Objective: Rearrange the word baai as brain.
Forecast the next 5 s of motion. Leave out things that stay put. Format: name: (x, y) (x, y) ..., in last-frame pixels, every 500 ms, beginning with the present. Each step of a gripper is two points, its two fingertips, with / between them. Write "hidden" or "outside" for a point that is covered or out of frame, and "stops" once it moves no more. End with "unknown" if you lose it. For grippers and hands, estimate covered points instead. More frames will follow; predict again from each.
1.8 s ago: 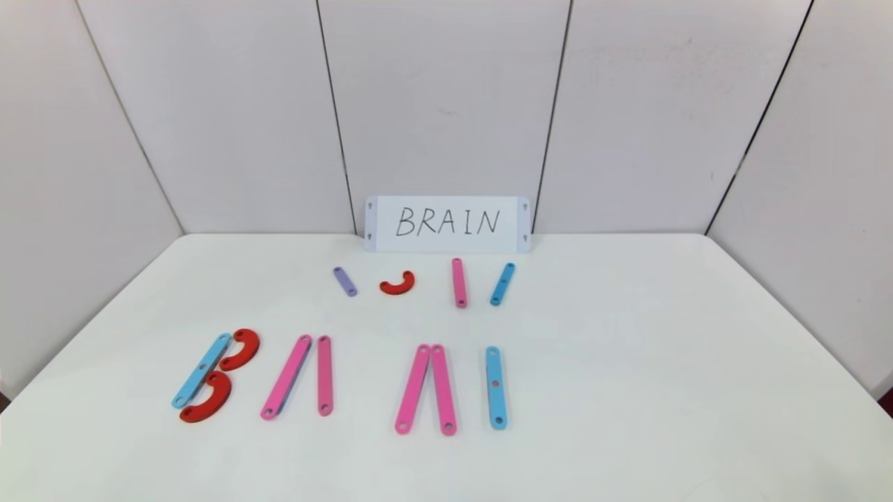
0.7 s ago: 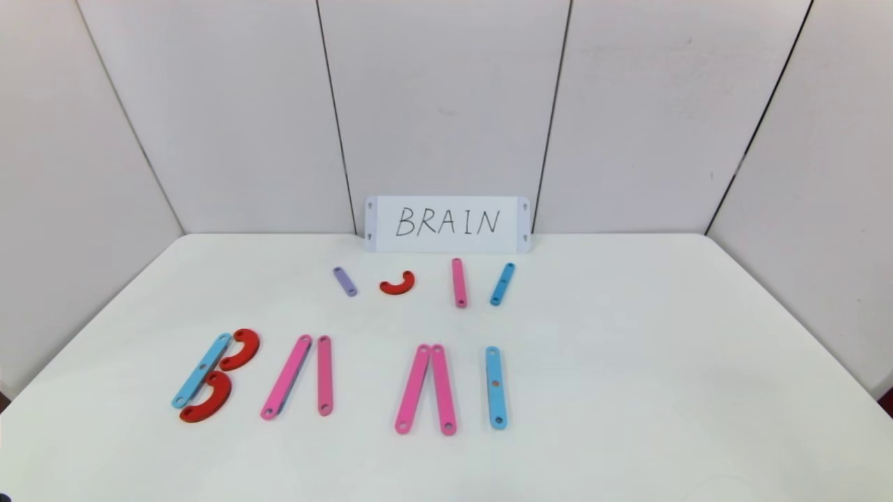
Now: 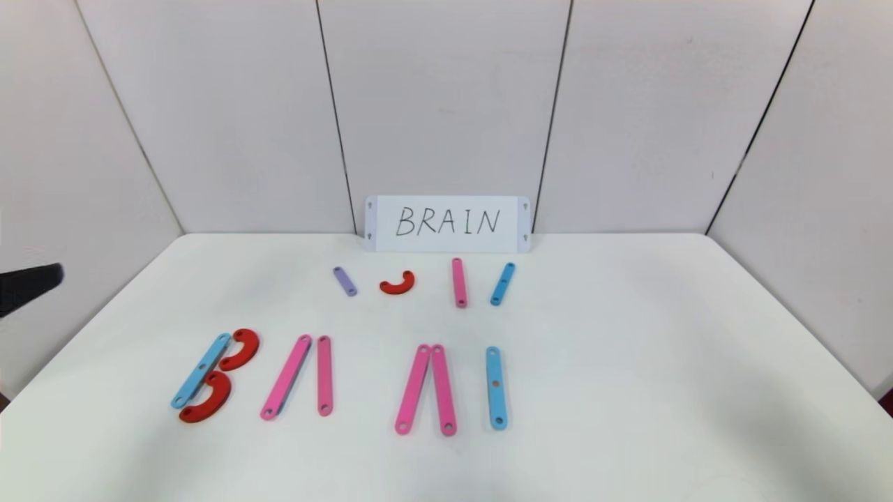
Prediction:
pink bar with blue underside: (286, 378) (286, 378) (286, 378) (286, 378) (286, 378) (286, 378) (283, 377) (279, 369) (276, 347) (271, 319) (263, 286)
robot's left gripper: outside/(65, 273) (144, 284)/(219, 306) (203, 345)/(266, 366) (222, 356)/(282, 374) (235, 360)/(294, 373) (248, 363)/(307, 376) (255, 366)/(302, 377) (276, 371)/(285, 373) (277, 362)/(286, 364) (264, 293)/(273, 294) (257, 262)/(265, 263)
robot's right gripper: outside (750, 216)/(816, 211) (680, 251)/(733, 246) (643, 275)/(692, 269) (636, 284)/(684, 278) (636, 286)/(684, 279) (636, 287)/(684, 280) (637, 288)/(685, 281) (634, 289)/(682, 282) stops

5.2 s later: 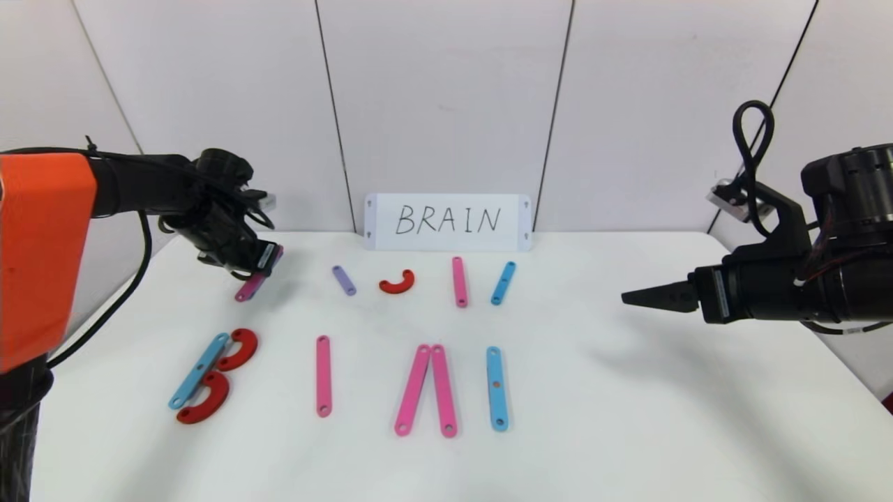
dark pink bar: (324, 375) (324, 375) (324, 375) (324, 375) (324, 375) (324, 375) (324, 375) (321, 377) (317, 379) (320, 365) (352, 299)
robot's left gripper: (260, 271)/(267, 272) (266, 284)/(273, 285) (258, 280)/(283, 285) (247, 271)/(296, 278) (248, 290)/(307, 290) (248, 336)/(317, 334) (271, 360)/(340, 352) (283, 371)/(339, 365) (310, 371)/(320, 370) (312, 357)/(321, 356) (343, 291)/(352, 291)
robot's right gripper: (634, 294)/(681, 287) (633, 296)/(681, 288) (633, 297)/(681, 289) (633, 296)/(681, 288) (641, 279)/(689, 274) (645, 279)/(692, 276) stops

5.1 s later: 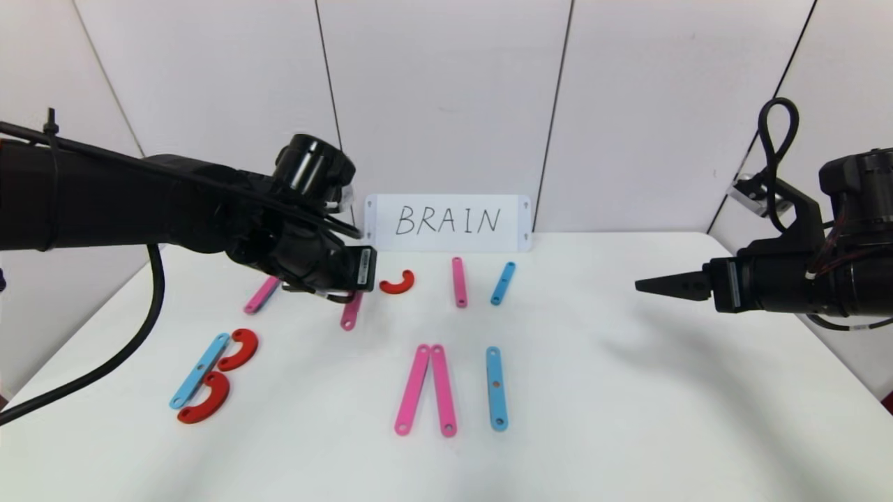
dark pink bar: (356, 290) (414, 269) (449, 273) (478, 284) (481, 289) (481, 293) stops
robot's left gripper: (352, 283)/(361, 283) (412, 261)/(419, 260) (455, 266)/(462, 266) (476, 280)/(483, 281) (479, 288)/(486, 289) (476, 288)/(483, 288) (472, 288)/(488, 290) (457, 285)/(506, 290) (457, 274)/(509, 277) (430, 254)/(484, 256) (331, 234)/(384, 232)

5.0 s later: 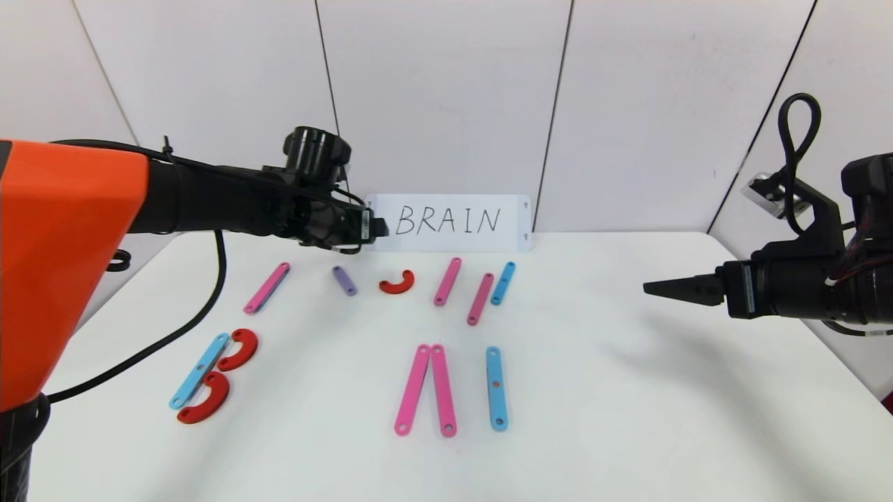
pink bar with blue underside: (266, 287) (266, 287) (266, 287) (266, 287) (264, 287) (262, 288) (267, 310) (276, 344) (284, 365) (287, 375) (287, 376)
robot's left gripper: (331, 234)/(384, 232) (252, 249)/(307, 251) (233, 271)/(287, 272) (242, 284)/(286, 284) (260, 287)/(269, 287) (259, 289)/(267, 289) (264, 303)/(273, 302) (272, 349)/(282, 349) (283, 367)/(293, 367) (282, 371)/(297, 371) (264, 365)/(320, 365)

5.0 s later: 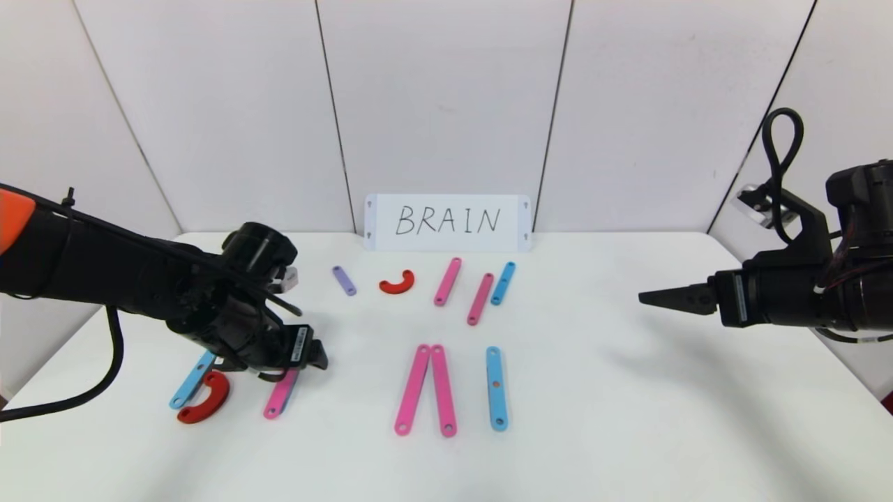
robot's left gripper: (264, 365)/(320, 365) (281, 302)/(341, 307) (322, 266)/(368, 289) (354, 265)/(394, 290) (385, 279)/(423, 303) (392, 273)/(430, 296) (394, 277)/(432, 300) (397, 282)/(425, 299) (403, 291)/(408, 295) (401, 292)/(407, 296) (397, 282)/(403, 286)

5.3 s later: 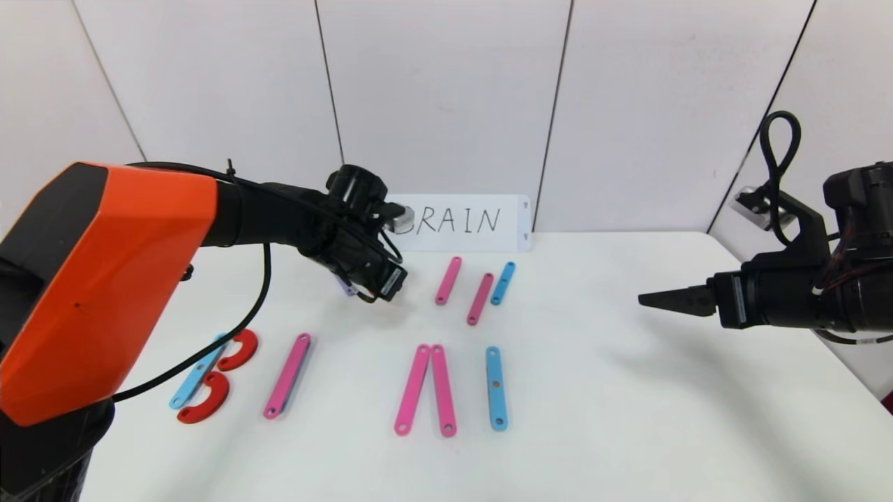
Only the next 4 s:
red curved piece: hidden (346, 303) (330, 329) (328, 347) stops
robot's left gripper: (391, 281)/(397, 285) (358, 290)/(366, 293) (334, 317)/(344, 317) (334, 336)/(344, 336) (333, 336)/(342, 336) (331, 335)/(342, 335) (315, 334)/(361, 331) (316, 303)/(377, 298) (312, 285)/(367, 277)

